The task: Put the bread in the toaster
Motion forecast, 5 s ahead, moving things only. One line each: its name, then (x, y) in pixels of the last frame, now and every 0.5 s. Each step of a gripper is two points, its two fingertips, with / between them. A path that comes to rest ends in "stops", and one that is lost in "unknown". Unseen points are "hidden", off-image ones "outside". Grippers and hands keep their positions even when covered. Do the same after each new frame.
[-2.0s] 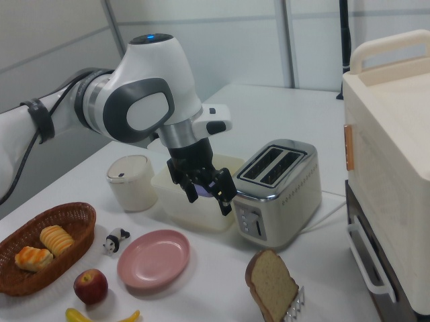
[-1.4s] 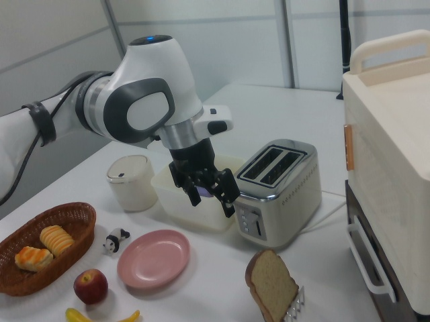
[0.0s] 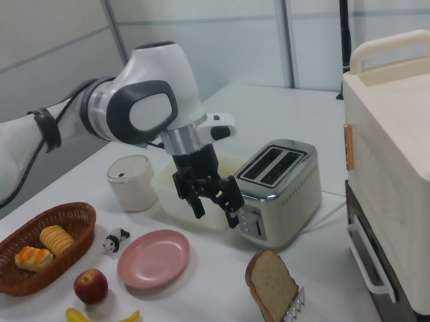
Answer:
gripper: (234, 225)/(203, 216) (251, 248)/(220, 240) (262, 267)/(231, 260) (266, 270)/(237, 264) (263, 272)/(244, 267) (256, 272)/(251, 271) (254, 272)/(253, 271) (258, 272)/(250, 270) (269, 268)/(237, 262) (270, 267)/(238, 261) (270, 275)/(249, 270)

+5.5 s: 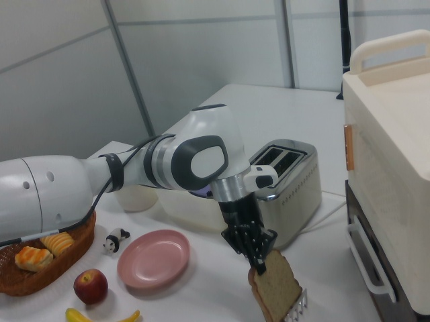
slice of bread: (275, 286) (274, 271) (274, 247) (273, 207) (274, 170) (280, 138) (277, 143) (274, 150) (271, 157) (273, 160) (275, 163)
gripper: (262, 272)/(259, 271) (262, 258)/(258, 258) (260, 237)/(257, 237) (253, 207)/(250, 206) (258, 163)/(255, 162) (263, 136)/(260, 134) (256, 141)/(254, 140) (255, 147)/(252, 146) (255, 158)/(252, 156) (251, 164)/(247, 163) (259, 169)/(235, 158)

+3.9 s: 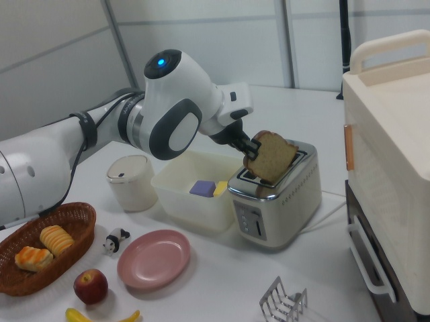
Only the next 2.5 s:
slice of bread: (271, 157) (273, 160) (275, 163) (277, 166) stops
gripper: (255, 157)/(252, 156) (251, 164)/(248, 163) (258, 169)/(237, 159) (260, 164)/(233, 152) (245, 181)/(216, 171) (233, 200)/(202, 190)

